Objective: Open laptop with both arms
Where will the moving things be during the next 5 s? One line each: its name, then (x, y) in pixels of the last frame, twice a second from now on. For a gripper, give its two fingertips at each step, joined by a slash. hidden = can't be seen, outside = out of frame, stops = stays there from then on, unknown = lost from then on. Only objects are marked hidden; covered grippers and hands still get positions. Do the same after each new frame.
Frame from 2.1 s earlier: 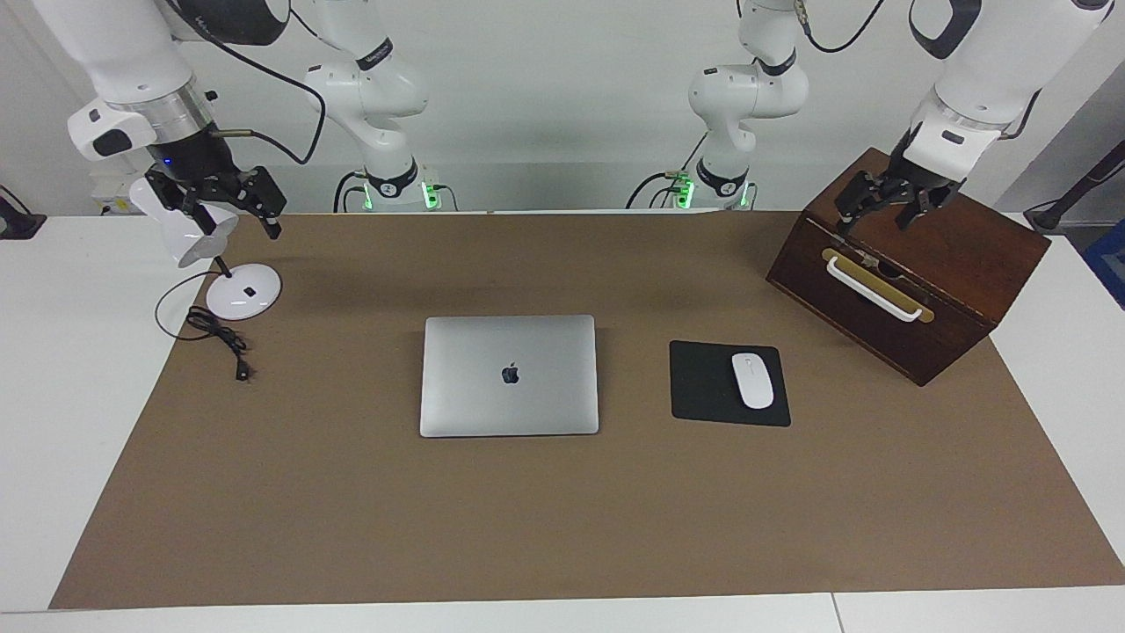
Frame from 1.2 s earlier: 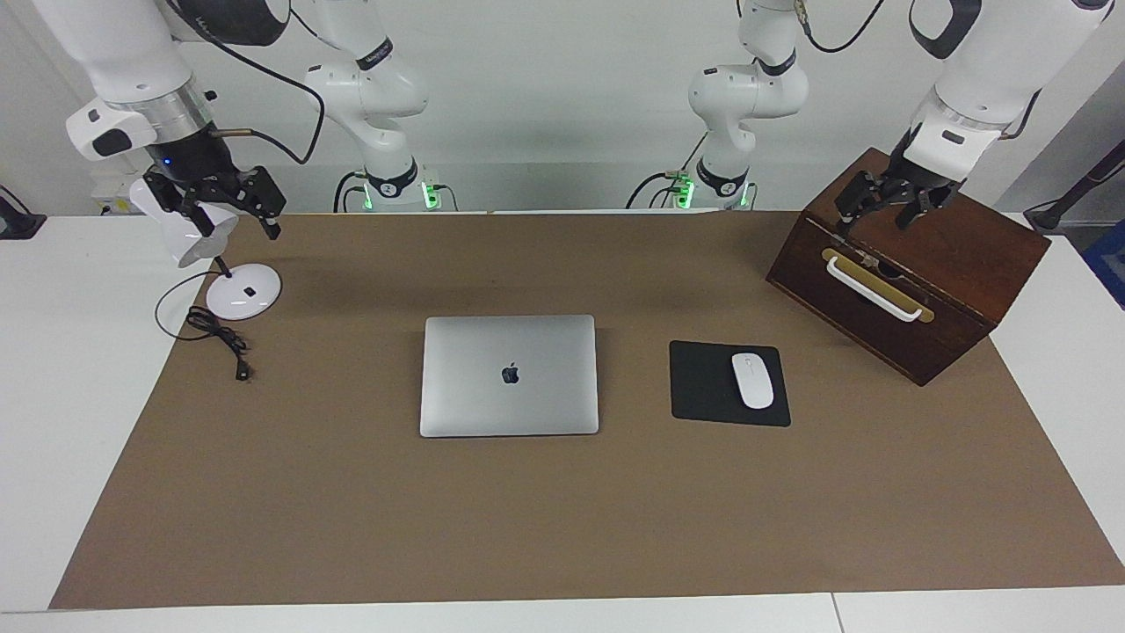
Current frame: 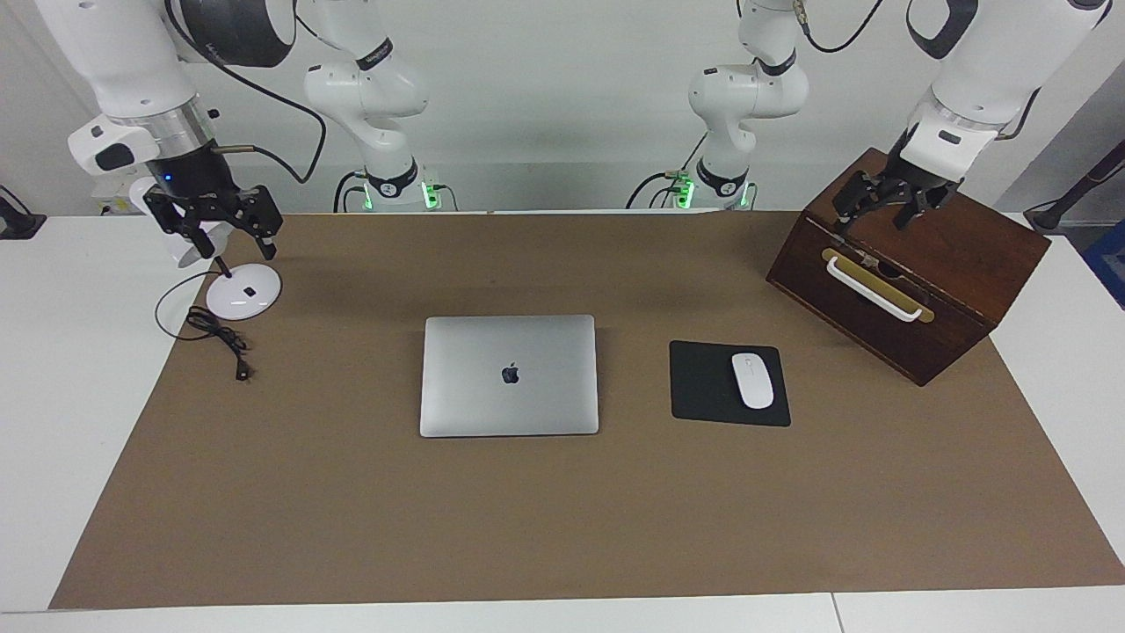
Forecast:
robot's left gripper: (843, 229)/(897, 224) (855, 237)/(882, 232) (879, 245)/(879, 245) (868, 280)/(868, 280) (796, 300)/(796, 300) (716, 309)/(717, 309) (664, 311)/(665, 311) (618, 323)/(619, 323) (602, 332)/(602, 332) (599, 339)/(599, 339) (594, 349)/(594, 349)
robot's right gripper: (211, 255)/(269, 257) (294, 310)/(344, 309) (455, 294)/(497, 289) (496, 288)/(524, 283) (504, 297)/(526, 292) (505, 305)/(525, 301) (506, 306)/(524, 304) (517, 309)/(535, 307) (526, 306)/(544, 307) (522, 306)/(540, 309) (516, 312)/(533, 315)

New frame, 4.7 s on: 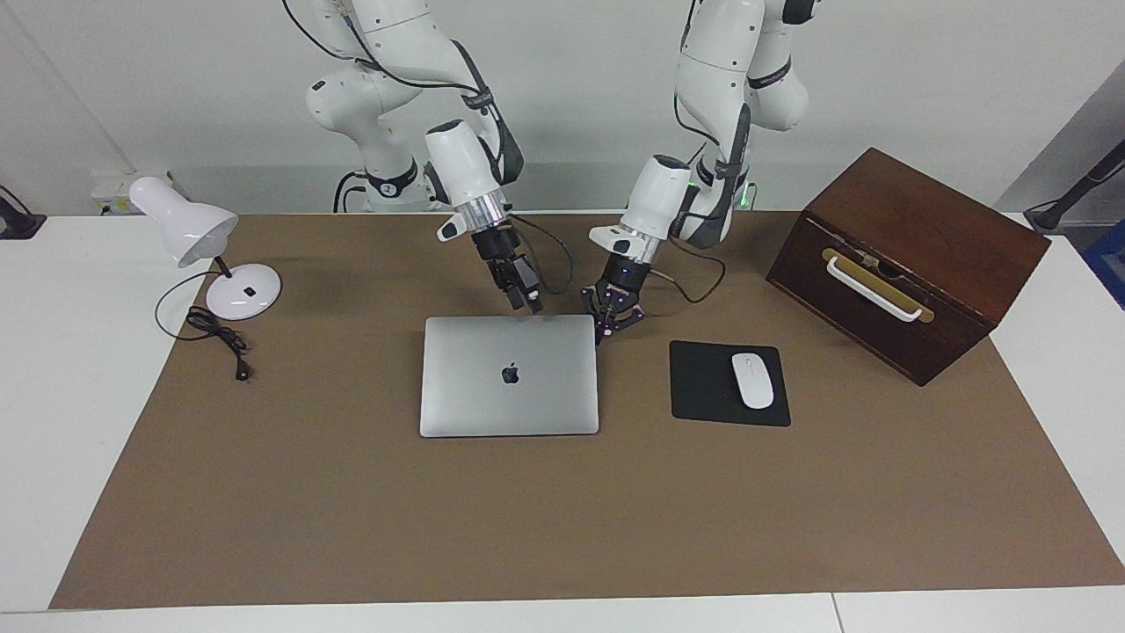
robot's right gripper: (520, 309)/(537, 312) (516, 313)/(533, 315) (515, 318)/(533, 321) (519, 321)/(538, 324) (528, 325)/(549, 329) (531, 333)/(552, 340) (532, 338)/(554, 347) (537, 339)/(562, 352) (515, 347)/(543, 362) (497, 361)/(529, 378) (479, 371)/(514, 388)

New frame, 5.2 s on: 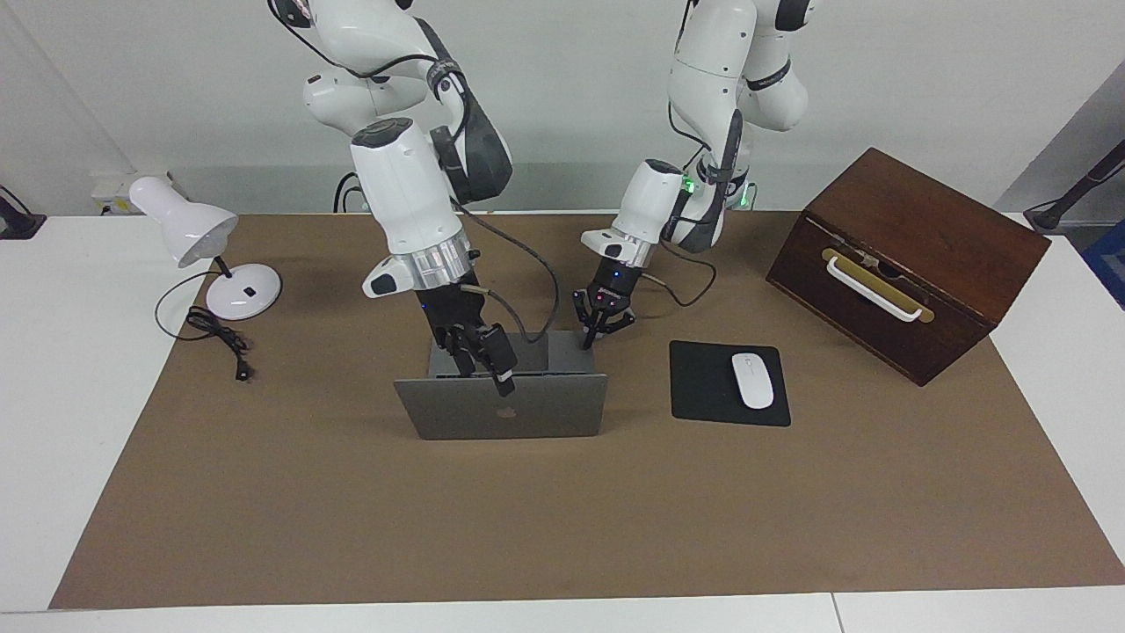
robot's left gripper: (587, 348)/(587, 348) (587, 348)/(587, 348) (586, 348)/(587, 348) (585, 349)/(585, 350) (590, 335)/(590, 335) (619, 310)/(620, 310) (690, 287)/(691, 287) (740, 264)/(775, 268) (799, 244)/(854, 246) (861, 225)/(917, 223) (868, 222)/(926, 220)
robot's right gripper: (470, 375)/(506, 392) (459, 378)/(498, 395) (422, 353)/(470, 364) (316, 287)/(372, 289) (214, 259)/(277, 261) (214, 243)/(276, 247) (207, 242)/(268, 247) (208, 242)/(270, 247) (210, 242)/(271, 247) (207, 238)/(269, 243) (203, 231)/(265, 235)

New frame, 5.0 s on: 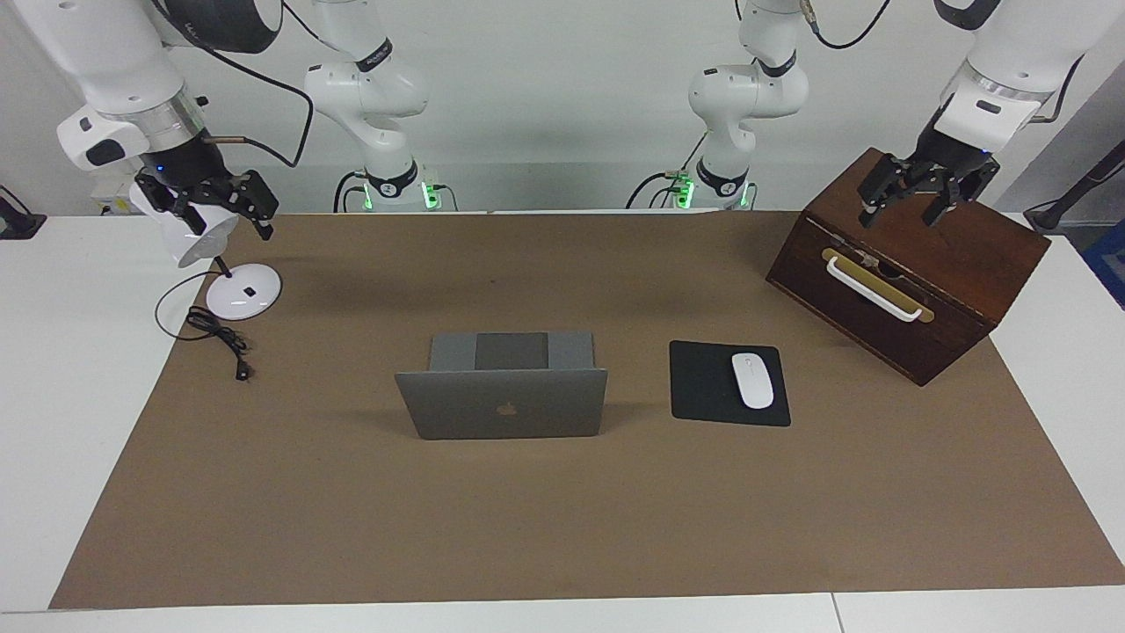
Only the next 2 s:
robot's left gripper: (869, 222)/(926, 220) (862, 236)/(918, 233) (852, 242)/(908, 239) stops

